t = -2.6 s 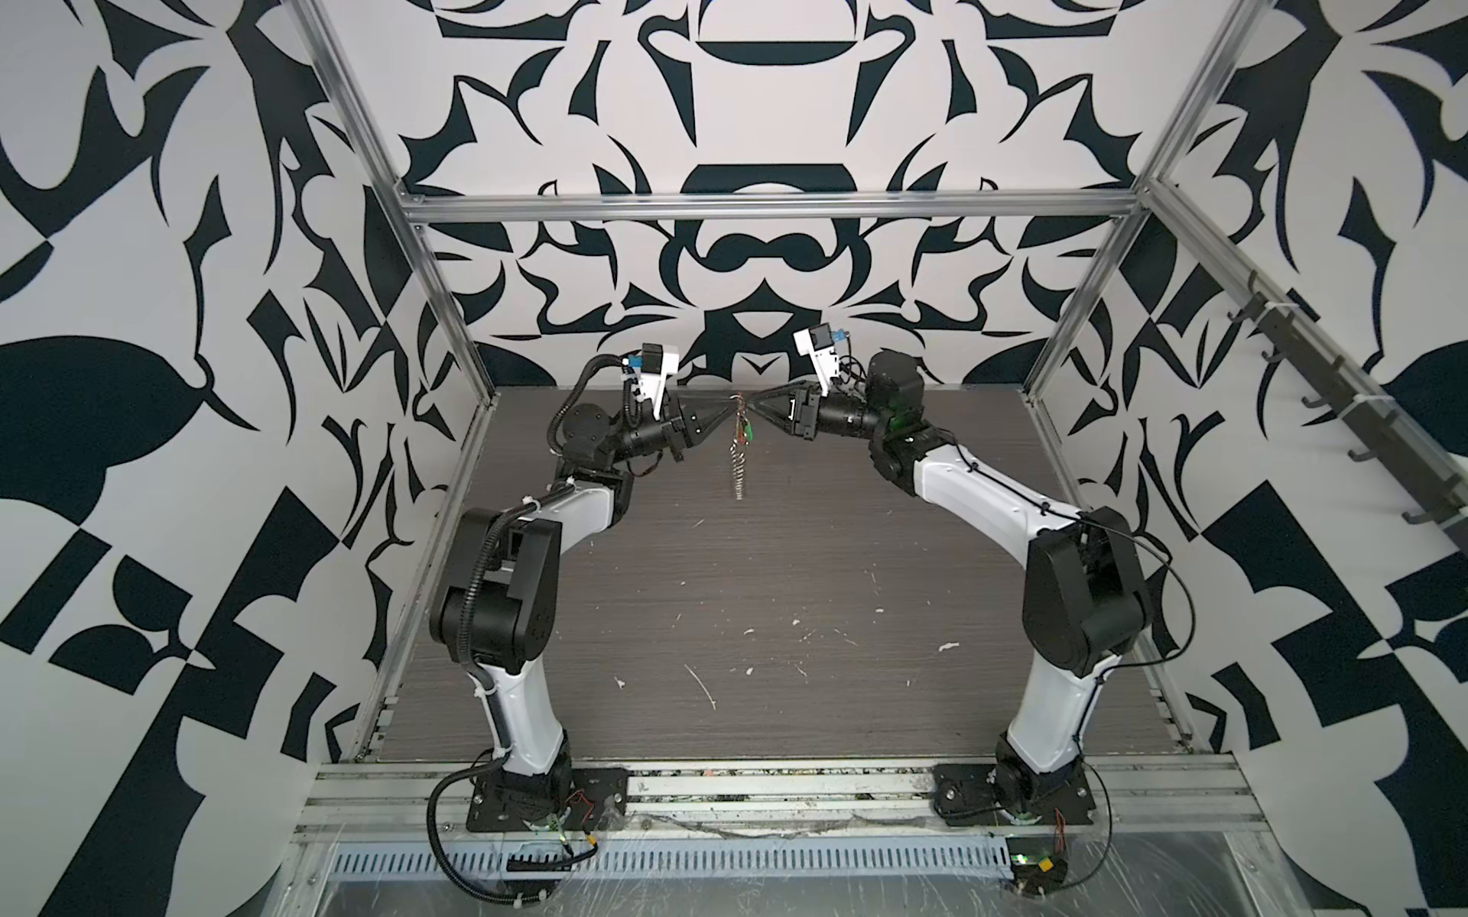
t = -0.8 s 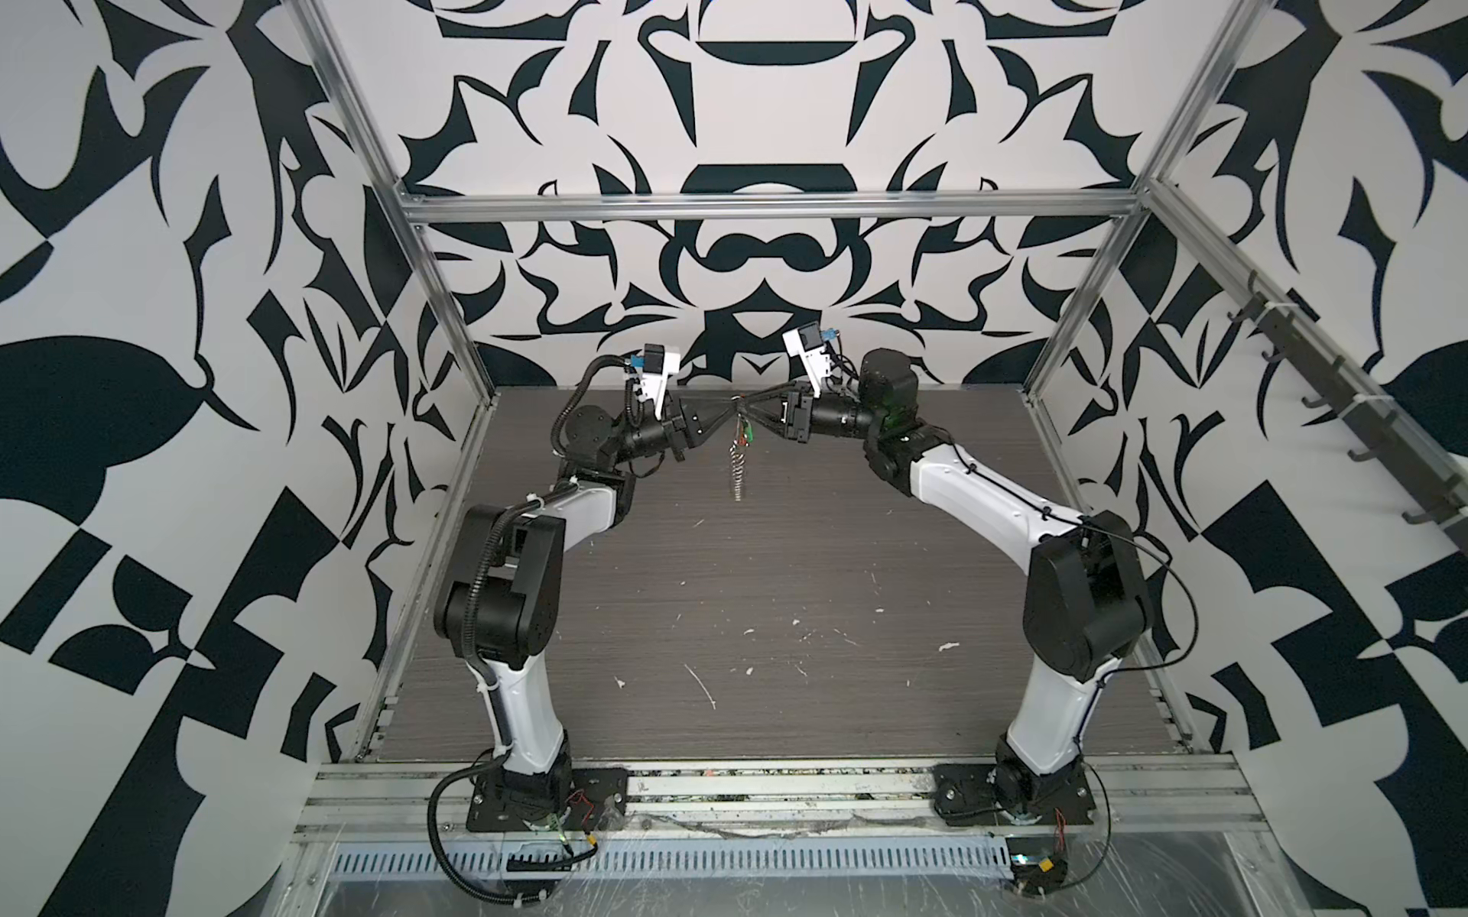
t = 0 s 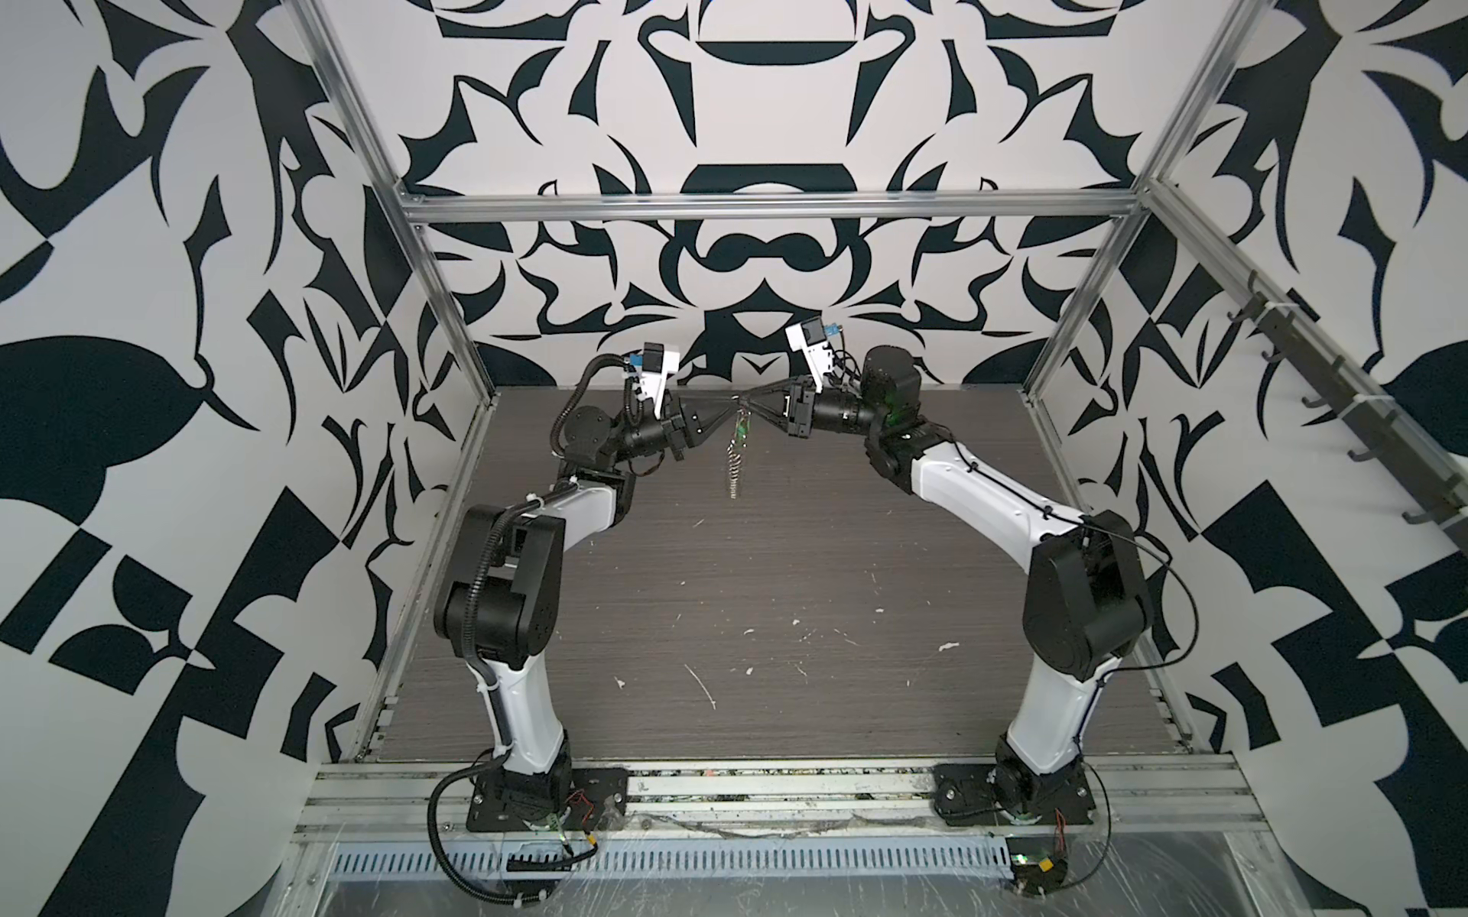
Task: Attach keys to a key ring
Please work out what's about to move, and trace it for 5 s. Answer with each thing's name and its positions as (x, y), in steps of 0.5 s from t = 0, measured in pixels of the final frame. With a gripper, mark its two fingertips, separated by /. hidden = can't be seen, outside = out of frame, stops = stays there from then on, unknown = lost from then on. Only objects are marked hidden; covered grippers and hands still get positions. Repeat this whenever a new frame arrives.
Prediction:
large metal key ring with red handle: (736, 447) (736, 447) (736, 446) (736, 445) (737, 450) (743, 469) (744, 475) (736, 478) stops
green key: (743, 424) (742, 424) (743, 424) (743, 424) (744, 427) (750, 446) (749, 455) stops
left gripper: (739, 401)/(739, 406) (739, 401)/(739, 406) (739, 400)/(739, 405) (740, 398)/(740, 404) (735, 398)/(736, 408) (718, 412)/(720, 423) (731, 435)/(733, 447) stops
right gripper: (739, 394)/(741, 401) (738, 395)/(740, 402) (739, 396)/(741, 403) (741, 396)/(744, 404) (737, 401)/(739, 408) (743, 418)/(743, 425) (740, 427)/(740, 434) stops

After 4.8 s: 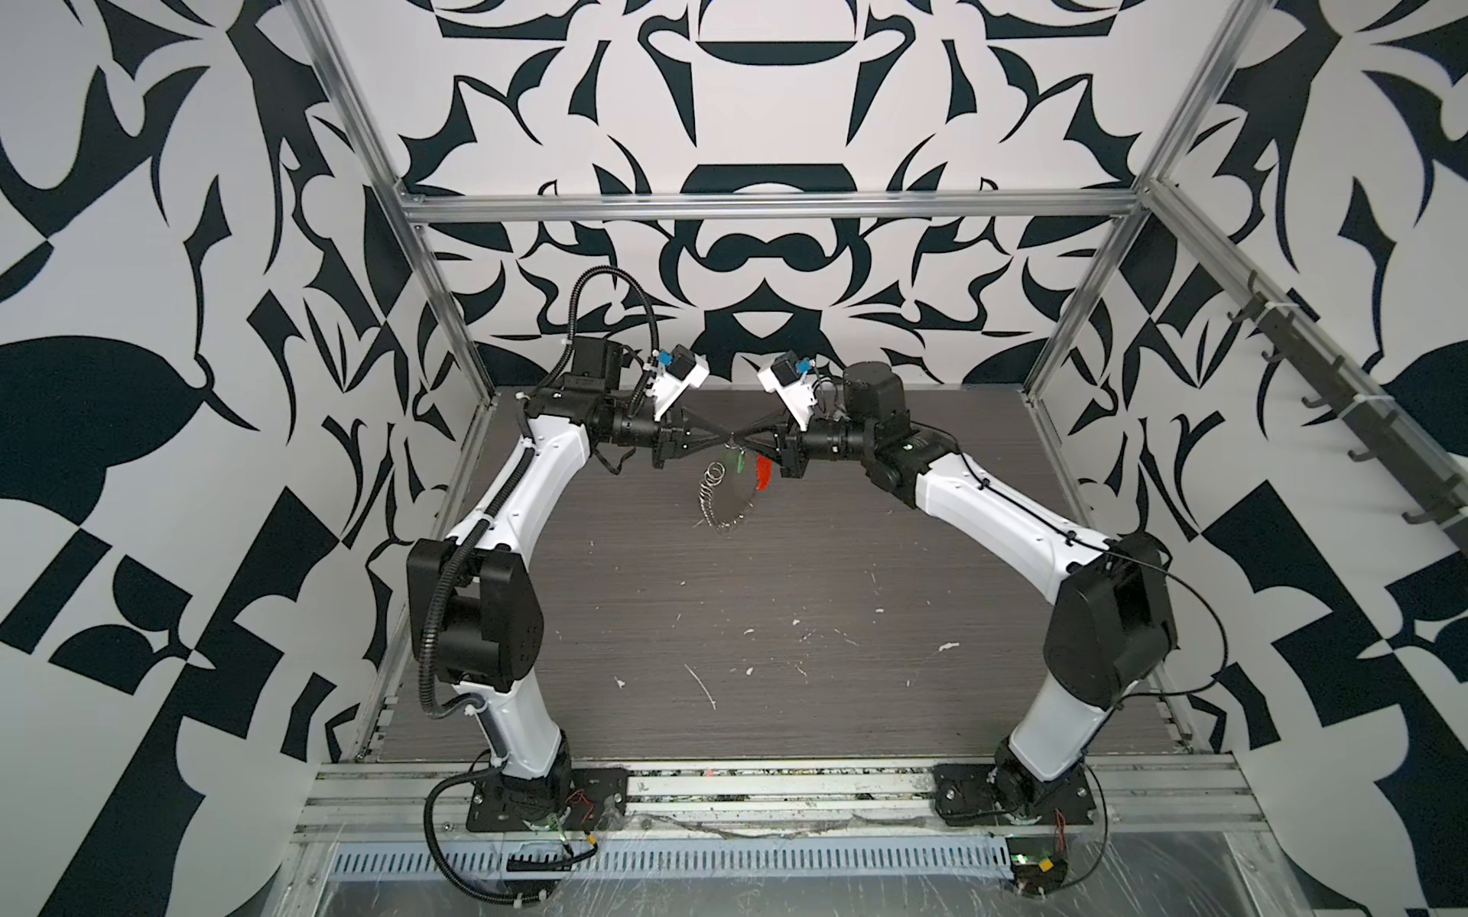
large metal key ring with red handle: (732, 481) (734, 477) (738, 464) (739, 453) (718, 454) (755, 440) (743, 438) (743, 454) (757, 457) (757, 456) (749, 443)
green key: (739, 461) (743, 463) (745, 444) (742, 431) (727, 426) (755, 424) stops
left gripper: (729, 436)/(729, 440) (729, 438)/(729, 442) (735, 421)/(735, 425) (740, 407)/(740, 411) (741, 399)/(741, 406) (743, 401)/(743, 406) stops
right gripper: (732, 433)/(732, 440) (734, 436)/(734, 442) (748, 420)/(748, 430) (756, 410)/(758, 423) (750, 415)/(755, 431) (778, 399)/(778, 410) (750, 417)/(750, 431) (740, 420)/(741, 432) (758, 417)/(761, 427) (774, 422)/(775, 433) (761, 424)/(761, 436)

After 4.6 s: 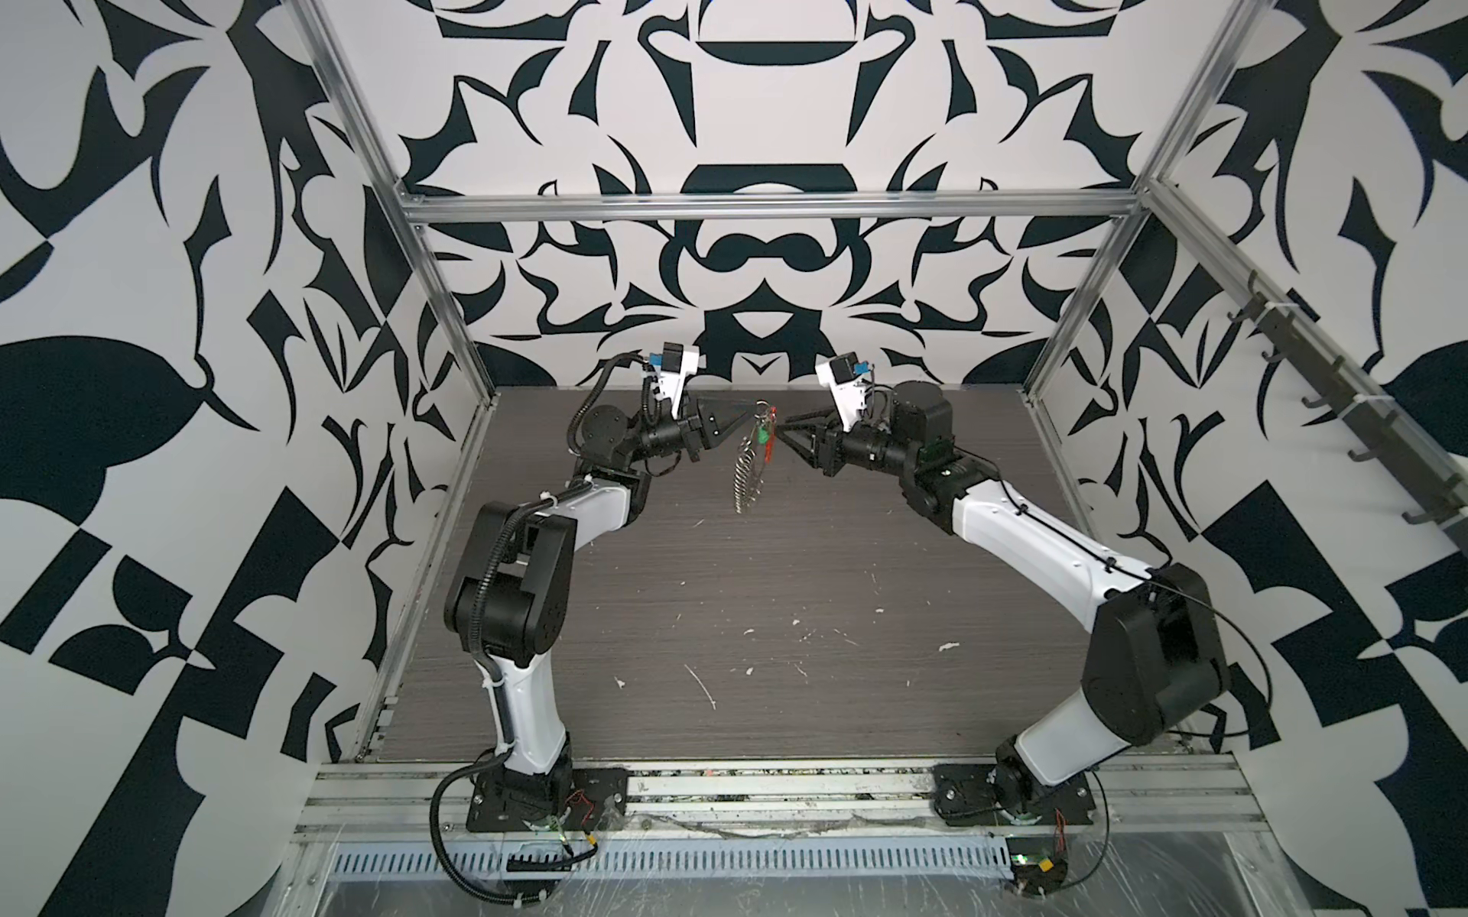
large metal key ring with red handle: (755, 456) (748, 440) (750, 444) (761, 445) (763, 447) (762, 451) (762, 454) (736, 488) (686, 518) (654, 544) (697, 536)
green key: (762, 436) (755, 426) (766, 428) (778, 434) (776, 436) (771, 436) (766, 436) (741, 461) (677, 509) (673, 505) (739, 499)
left gripper: (755, 410)/(755, 415) (752, 406)/(752, 410) (752, 406)/(752, 410) (756, 408)/(756, 412) (756, 412)/(756, 417) (755, 417)/(755, 421) (755, 422)/(755, 426) (736, 436)/(736, 442) (677, 497)/(672, 504) (679, 489)/(672, 496) (738, 493)/(731, 500)
right gripper: (775, 424)/(775, 436) (757, 424)/(757, 436) (763, 422)/(765, 432) (773, 420)/(775, 429) (774, 423)/(776, 433) (772, 428)/(773, 438) (771, 433)/(771, 442) (837, 468)/(851, 493) (844, 472)/(858, 497) stops

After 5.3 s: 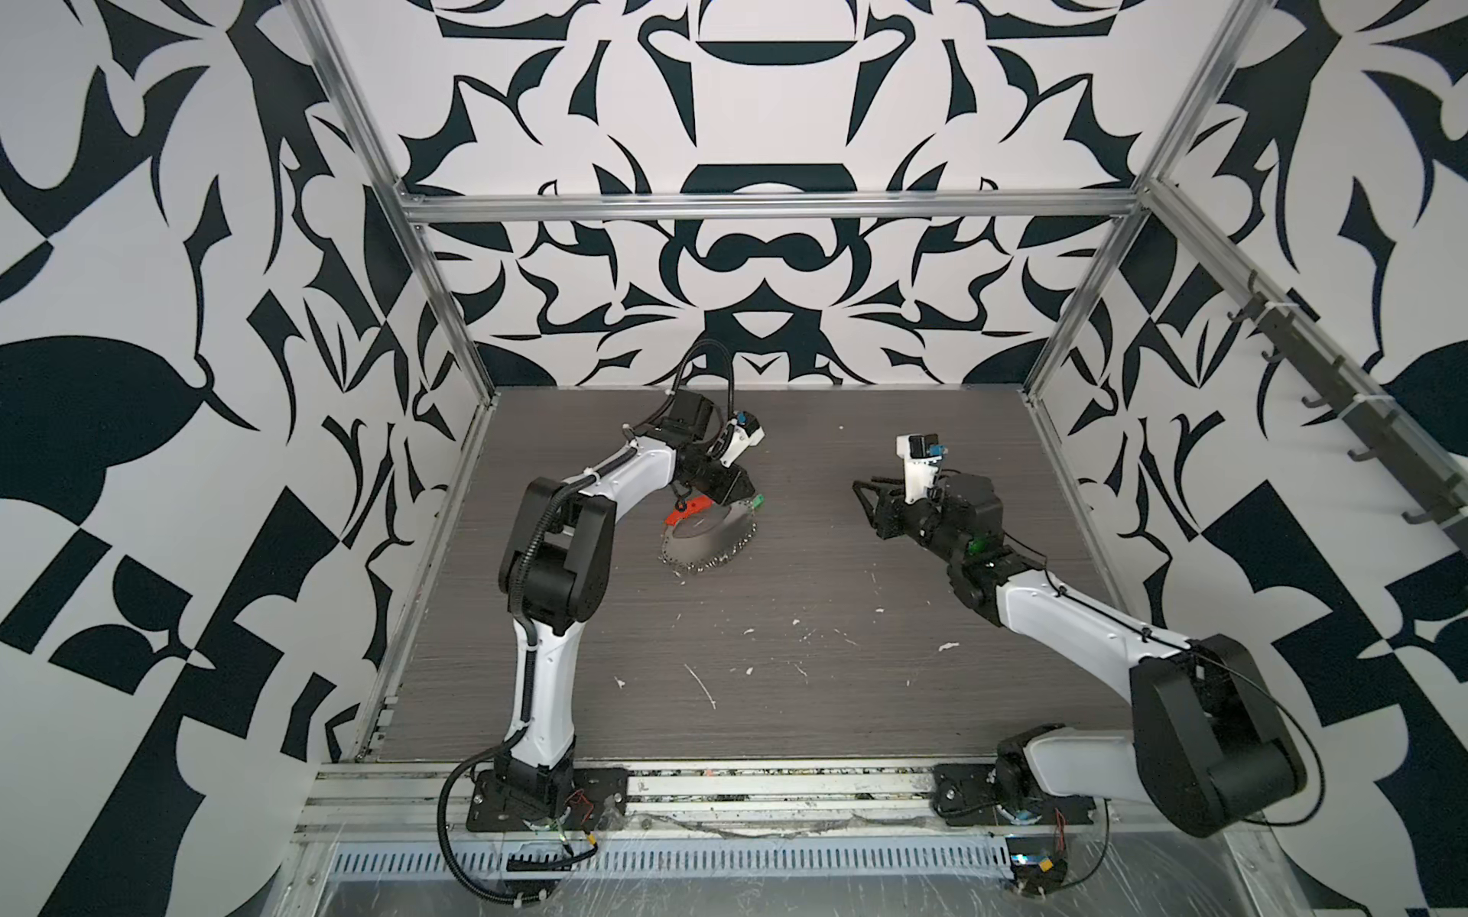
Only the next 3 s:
left gripper: (750, 493)/(743, 500) (734, 475)/(718, 502) (679, 500)/(672, 525) (636, 506)/(656, 517) (574, 506)/(606, 505) (546, 500)/(581, 496) (554, 522)/(587, 518)
right gripper: (853, 481)/(867, 509) (922, 470)/(922, 502) (977, 530)/(970, 555) (949, 528)/(969, 535) (929, 533)/(960, 534) stops

